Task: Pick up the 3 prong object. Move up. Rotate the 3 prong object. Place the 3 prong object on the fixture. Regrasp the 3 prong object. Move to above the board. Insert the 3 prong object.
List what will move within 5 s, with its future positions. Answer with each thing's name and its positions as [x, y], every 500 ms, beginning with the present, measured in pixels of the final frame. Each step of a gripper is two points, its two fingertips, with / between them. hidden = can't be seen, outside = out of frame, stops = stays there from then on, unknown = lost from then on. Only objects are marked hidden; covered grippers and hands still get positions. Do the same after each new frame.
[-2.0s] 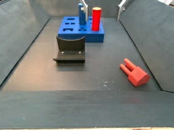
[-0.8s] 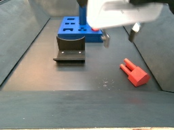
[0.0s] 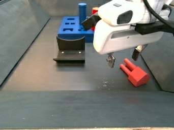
red three-prong object: [136, 74] [136, 74] [136, 74] [135, 74] [135, 74] [135, 74] [134, 69] [133, 59] [126, 54] [120, 49] [120, 49]
gripper: [113, 67]/[133, 61] [120, 74]/[139, 68] [126, 79]/[145, 72] [129, 81]/[140, 77] [130, 81]/[139, 78] [130, 81]/[139, 78] [132, 76]/[140, 73] [126, 64]/[135, 62] [115, 55]/[123, 53] [114, 54]/[124, 54] [114, 53]/[124, 55]

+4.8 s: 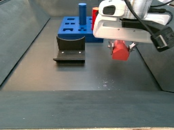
red three-prong object: [120, 49] [121, 49] [121, 49] [122, 50] [123, 50] [124, 51] [124, 52] [123, 52] [122, 52] [121, 53] [119, 60]
gripper: [114, 54]/[124, 55] [115, 53]/[124, 56] [115, 52]/[123, 57] [117, 52]/[122, 57] [118, 52]/[120, 57] [120, 52]/[118, 57] [121, 52]/[117, 57] [122, 53]/[115, 56] [123, 54]/[115, 55] [124, 55]/[115, 55] [121, 63]/[113, 63]

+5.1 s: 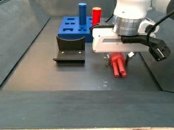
gripper: [125, 63]/[109, 64] [128, 57]/[108, 58] [132, 46]/[110, 47] [132, 42]/[112, 46] [128, 41]/[114, 49] [125, 40]/[118, 50] [121, 39]/[122, 51] [118, 39]/[127, 51] [115, 39]/[130, 51] [112, 41]/[133, 49] [111, 42]/[134, 47]

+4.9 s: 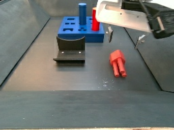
red three-prong object: [118, 62] [118, 62] [118, 62] [118, 62] [118, 62] [119, 60] [122, 50] [124, 38] [124, 24] [120, 12] [107, 7]
gripper: [111, 42]/[134, 48] [110, 44]/[133, 45] [110, 47]/[133, 48] [109, 56]/[130, 56] [107, 63]/[127, 63] [113, 60]/[122, 60] [115, 51]/[124, 51] [117, 40]/[127, 40] [121, 24]/[133, 25] [110, 16]/[122, 18] [98, 12]/[109, 14]

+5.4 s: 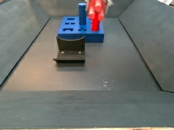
red three-prong object: [97, 7] [86, 9] [77, 11] [71, 12] [70, 24] [71, 39] [70, 45] stops
gripper: [89, 10]/[100, 12] [80, 12]/[90, 14] [70, 13]/[80, 14] [64, 12]/[74, 12] [66, 21]/[76, 21] [66, 39]/[75, 39] [66, 43]/[75, 43] [60, 39]/[79, 39] [57, 24]/[78, 24] [56, 9]/[78, 8] [57, 4]/[80, 3]

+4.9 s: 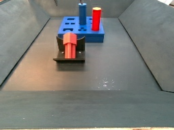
red three-prong object: [70, 45] [70, 45] [70, 45] [70, 45] [70, 45] [70, 45] [70, 45] [70, 45] [70, 45] [70, 43] [72, 37]
gripper: [57, 4]/[80, 3] [57, 5]/[80, 3] [57, 6]/[80, 4] [57, 5]/[81, 3] [57, 4]/[81, 3] [57, 4]/[81, 2] [60, 21]/[83, 19] [62, 35]/[82, 33] [62, 42]/[82, 40] [66, 41]/[78, 40] [68, 28]/[77, 28]

